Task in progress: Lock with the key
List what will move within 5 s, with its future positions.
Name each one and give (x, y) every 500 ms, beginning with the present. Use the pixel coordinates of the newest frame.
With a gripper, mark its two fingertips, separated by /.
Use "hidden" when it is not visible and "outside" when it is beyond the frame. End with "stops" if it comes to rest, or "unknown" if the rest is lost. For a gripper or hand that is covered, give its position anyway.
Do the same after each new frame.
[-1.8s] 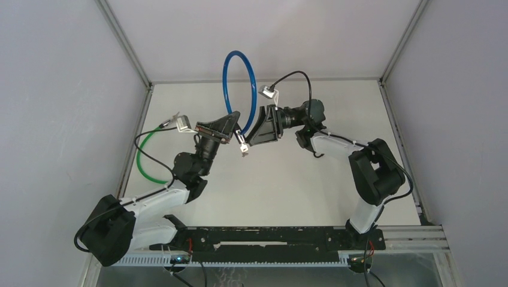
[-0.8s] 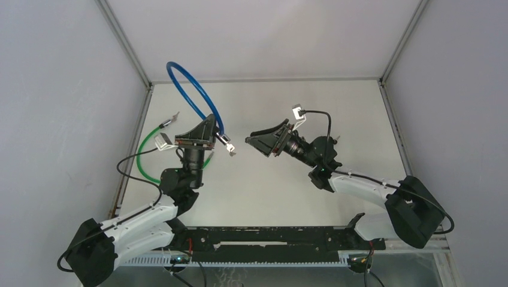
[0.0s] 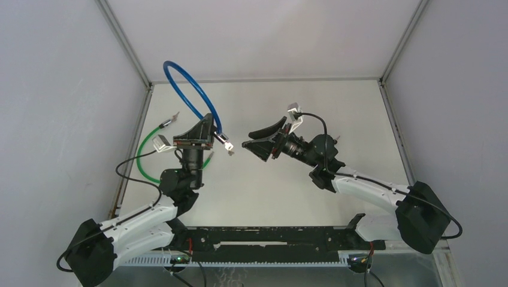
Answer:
blue cable lock: (194, 101) (191, 103) (203, 102) (204, 102) (204, 104) (203, 107) (205, 108) (211, 109) (219, 109) (219, 111) (214, 114)
silver keys on a ring: (229, 148) (225, 155) (229, 155) (229, 156) (229, 158) (228, 159) (229, 160) (231, 161) (230, 162) (229, 164) (229, 166)
robot's left gripper: (210, 114)/(209, 113) (207, 117)/(206, 117) (214, 119)/(213, 118) (214, 117)/(214, 117) (214, 118)/(213, 118) (213, 120)/(212, 120) (214, 121)/(214, 121) (218, 122)/(218, 122) (221, 122)/(220, 122) (220, 124)/(219, 124) (219, 128)/(218, 127)
robot's right gripper: (243, 143)/(249, 134) (242, 142)/(249, 133) (234, 146)/(240, 139) (234, 149)/(238, 144) (234, 151)/(238, 143) (232, 146)/(232, 140) (232, 149)/(230, 144) (229, 149)/(228, 147) (226, 152)/(225, 151) stops

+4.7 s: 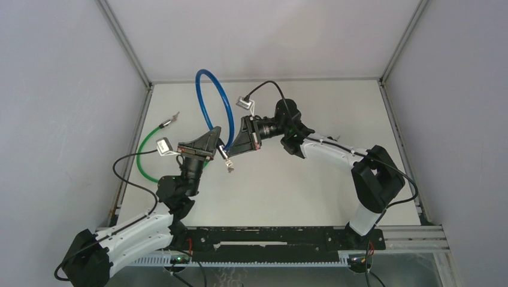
blue cable lock: (215, 113) (213, 116) (218, 116) (219, 116) (214, 117) (212, 122) (228, 124) (232, 124) (231, 124) (230, 124) (234, 131)
silver keys on a ring: (229, 166) (229, 166) (228, 167) (227, 167) (225, 167) (226, 170) (233, 174) (235, 175) (235, 175) (237, 176) (245, 180)
robot's left gripper: (218, 126)/(218, 126) (218, 127)/(218, 127) (220, 127)/(220, 127) (219, 127)/(219, 128) (209, 132)/(209, 132) (210, 133)/(210, 133) (226, 138)/(226, 137) (231, 138)/(230, 137) (230, 138)/(229, 137) (231, 138)/(230, 138) (232, 142)/(230, 138)
robot's right gripper: (227, 153)/(227, 153) (229, 156)/(228, 154) (225, 160)/(224, 157) (224, 158)/(224, 158) (227, 152)/(227, 151) (253, 139)/(259, 139) (239, 113)/(239, 112) (223, 120)/(221, 117) (219, 123)/(219, 122) (214, 121)/(214, 121) (219, 129)/(219, 129)

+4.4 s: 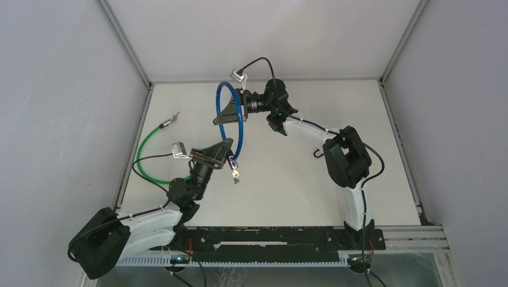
blue cable lock: (229, 124) (234, 130) (238, 137) (240, 140) (240, 141) (240, 140) (239, 139) (232, 135) (217, 129) (202, 123) (196, 124)
silver keys on a ring: (236, 176) (244, 180) (252, 183) (257, 184) (258, 185) (257, 185) (255, 185) (253, 179) (245, 170) (239, 162) (236, 160)
robot's left gripper: (231, 138)/(230, 137) (232, 141)/(230, 139) (239, 149)/(240, 143) (246, 160)/(250, 153) (253, 161)/(256, 156) (253, 161)/(255, 160) (253, 159)/(254, 158) (247, 155)/(248, 154) (234, 150)/(235, 148) (222, 141)/(222, 138) (219, 142)/(220, 140)
robot's right gripper: (214, 121)/(214, 121) (218, 128)/(218, 128) (223, 137)/(223, 137) (225, 138)/(225, 138) (226, 139)/(226, 139) (226, 139)/(226, 139) (228, 137)/(228, 137) (230, 135)/(235, 132) (255, 131)/(264, 129) (255, 148)/(263, 144) (232, 130)/(245, 116)

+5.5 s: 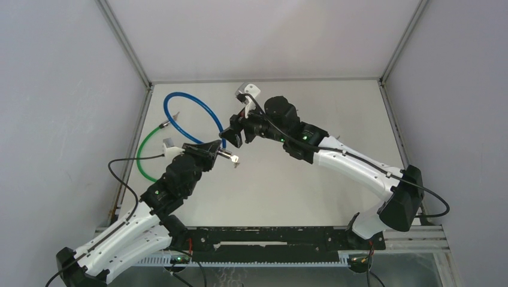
blue cable lock: (196, 124) (196, 124) (191, 129) (187, 131) (188, 130) (179, 128) stops
silver keys on a ring: (235, 161) (234, 162) (231, 163) (228, 165) (229, 164) (226, 155) stops
robot's left gripper: (218, 144)/(219, 141) (218, 144)/(218, 141) (213, 146)/(213, 143) (209, 148)/(210, 145) (211, 146)/(211, 143) (208, 139)/(208, 137) stops
robot's right gripper: (221, 134)/(232, 122) (221, 135)/(221, 135) (216, 140)/(216, 140) (215, 142)/(215, 142) (217, 141)/(217, 141) (220, 157)/(228, 144) (247, 144)/(255, 136) (234, 151)/(238, 148) (228, 154)/(230, 151) (225, 155)/(227, 153) (224, 153)/(224, 153)

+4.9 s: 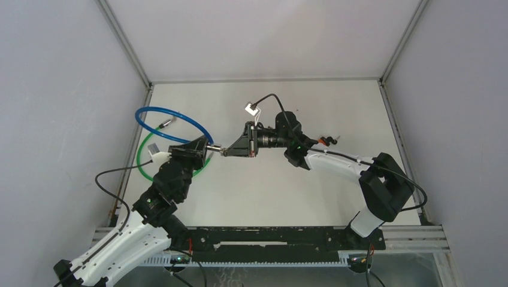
robot's left gripper: (206, 138)/(206, 135) (205, 138)/(205, 136) (203, 142)/(203, 139) (203, 144)/(203, 141) (203, 143)/(202, 141) (201, 143)/(201, 140) (201, 143)/(201, 141) (201, 144)/(201, 141) (200, 145)/(200, 142) (200, 146)/(200, 143) (203, 148)/(203, 145)

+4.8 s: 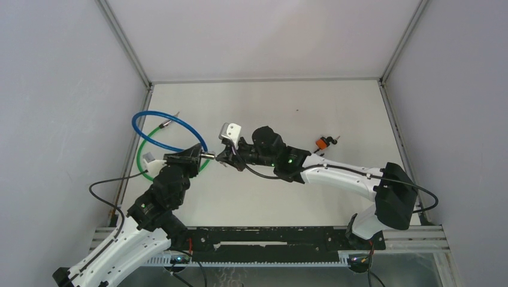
blue cable lock: (171, 134) (171, 132) (207, 114) (249, 107) (275, 104) (275, 113) (276, 119) stops
silver keys on a ring: (220, 159) (240, 171) (286, 162) (298, 162) (298, 166) (299, 167) (299, 166) (298, 155) (280, 120) (267, 119) (267, 119)
robot's left gripper: (200, 147)/(200, 144) (200, 146)/(200, 143) (217, 139)/(219, 136) (241, 132)/(244, 130) (256, 123)/(259, 121) (256, 131)/(259, 129) (258, 134)/(262, 132) (254, 137)/(263, 134) (220, 121)/(232, 115) (166, 173)/(181, 161) (158, 202)/(167, 182)
robot's right gripper: (218, 156)/(218, 156) (239, 168)/(239, 168) (286, 160)/(286, 160) (299, 160)/(299, 160) (299, 163)/(299, 163) (298, 164)/(298, 164) (300, 163)/(300, 163) (300, 151)/(300, 151) (280, 112)/(280, 112) (272, 111)/(277, 112) (267, 115)/(276, 115)

